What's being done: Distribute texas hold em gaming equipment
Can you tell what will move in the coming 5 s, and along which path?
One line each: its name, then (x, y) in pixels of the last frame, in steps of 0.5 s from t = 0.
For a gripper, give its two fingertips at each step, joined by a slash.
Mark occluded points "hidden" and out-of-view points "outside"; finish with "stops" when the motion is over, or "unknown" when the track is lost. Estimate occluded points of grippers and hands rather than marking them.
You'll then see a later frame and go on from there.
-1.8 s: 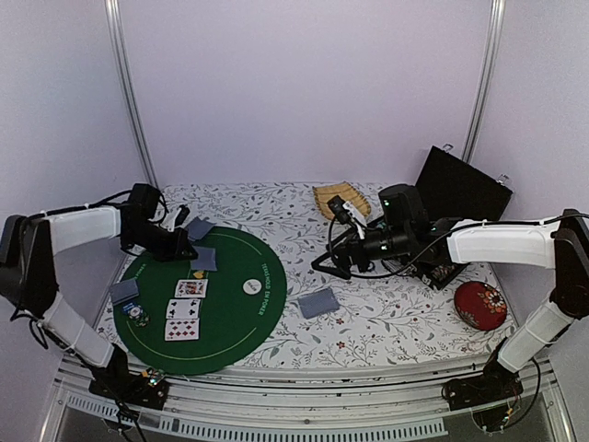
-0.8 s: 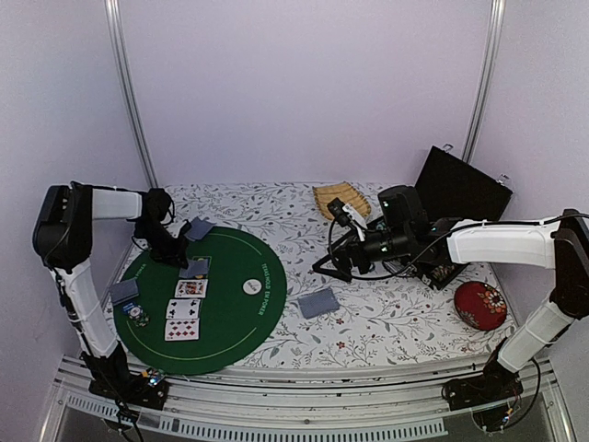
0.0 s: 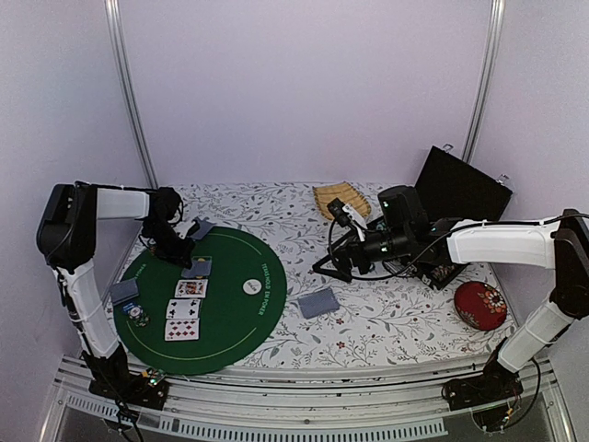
robot's left gripper: (189, 267)/(190, 267) (179, 267)/(189, 269) (203, 215)/(234, 219) (285, 301)/(306, 303) (298, 301)/(316, 303) (286, 301)/(305, 307) (279, 302)/(299, 305) (294, 303)/(303, 303) (292, 306)/(304, 305) (293, 303)/(301, 303) (290, 306)/(296, 307)
robot's right gripper: (315, 268)/(329, 252) (315, 268)/(330, 252) (326, 269)/(350, 257) (334, 283)/(361, 275) stops

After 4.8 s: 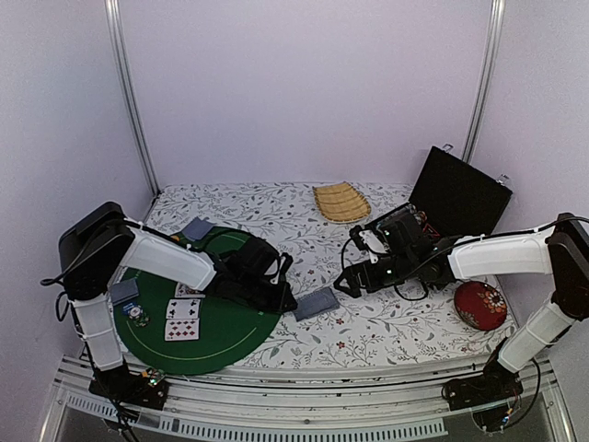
blue-backed playing card: (313, 305) (308, 308) (306, 308) (304, 305) (290, 285) (226, 235) (205, 243) (207, 251) (202, 252) stops
robot's left gripper: (291, 306)/(296, 306) (285, 306)/(295, 306) (290, 306)/(299, 306) (296, 305)/(296, 305) (288, 283)/(288, 283) (202, 221)/(202, 221) (192, 229)/(192, 229) (198, 253)/(198, 253) (192, 245)/(192, 245) (190, 246)/(190, 246) (183, 236)/(192, 243)
robot's right gripper: (335, 285)/(361, 275) (328, 285)/(349, 277) (323, 302)/(332, 300) (323, 306)/(330, 305) (321, 294)/(330, 291) (318, 280)/(327, 275) (318, 283)/(327, 278) stops

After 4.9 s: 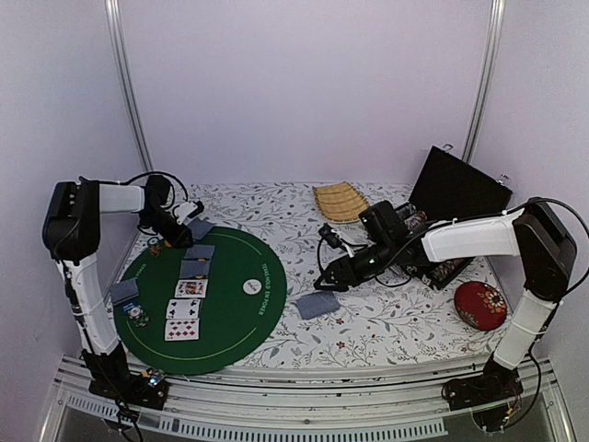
robot's left gripper: (185, 239)/(191, 245) (170, 221)/(186, 225) (172, 265)/(187, 262) (180, 263)/(187, 262) (186, 264)/(186, 264) (187, 267)/(187, 267) (181, 252)/(192, 253) (182, 249)/(194, 247) (188, 247)/(192, 247) (196, 254)/(196, 254) (191, 252)/(191, 252)

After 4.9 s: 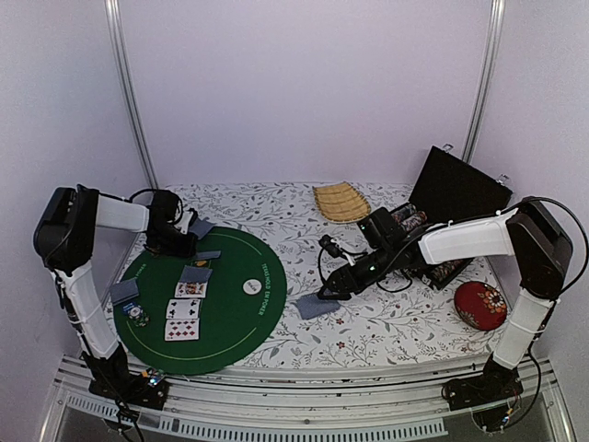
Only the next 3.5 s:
robot's left gripper: (193, 253)/(193, 253) (190, 249)/(190, 249) (189, 247)/(196, 250) (164, 200)/(192, 204) (123, 244)/(156, 240) (121, 240)/(155, 238) (130, 230)/(163, 230) (132, 227)/(165, 228)
robot's right gripper: (320, 296)/(330, 289) (319, 295)/(330, 288) (320, 291)/(332, 283) (370, 218)/(393, 212) (451, 225)/(480, 230) (446, 235)/(476, 234) (443, 226)/(473, 223) (443, 227)/(473, 224)

